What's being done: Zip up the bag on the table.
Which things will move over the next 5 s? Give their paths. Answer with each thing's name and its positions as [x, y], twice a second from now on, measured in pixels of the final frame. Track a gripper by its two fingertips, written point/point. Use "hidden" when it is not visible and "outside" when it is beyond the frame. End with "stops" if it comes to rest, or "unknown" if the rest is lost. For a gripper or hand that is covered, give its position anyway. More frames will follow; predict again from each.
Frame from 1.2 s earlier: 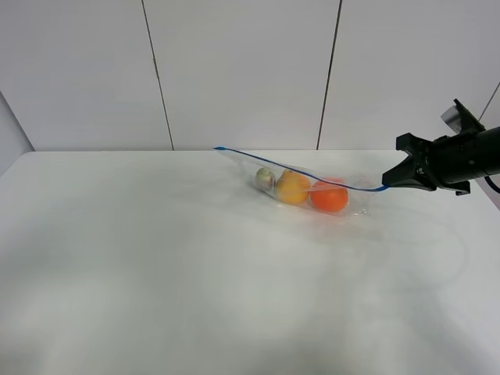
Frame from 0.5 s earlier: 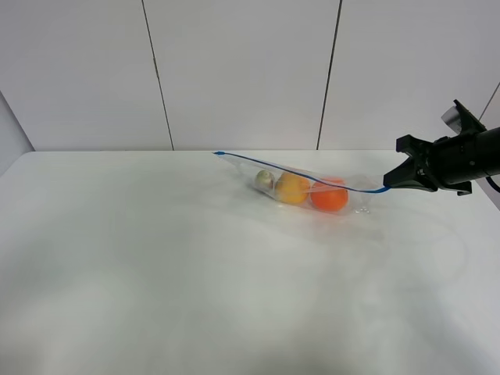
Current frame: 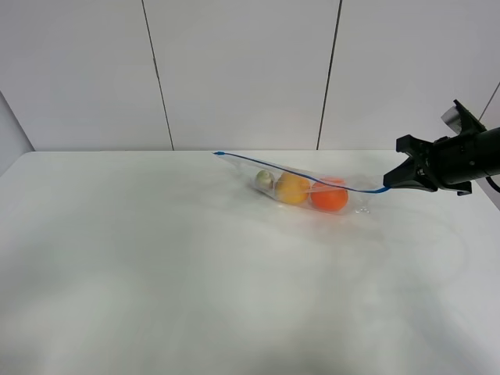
clear zip bag with blue zipper holding produce: [302, 187] [304, 188] [304, 190] [299, 203] [291, 225] [289, 232] stops
black robot gripper: [384, 184]/[387, 187] [387, 184]/[392, 188] [377, 176]/[405, 189] [383, 172]/[425, 186] [407, 174]/[457, 179] [429, 179]/[487, 182] [440, 158]/[498, 161] [448, 116]/[498, 118] [468, 93]/[498, 94] [498, 91]/[498, 91] outside

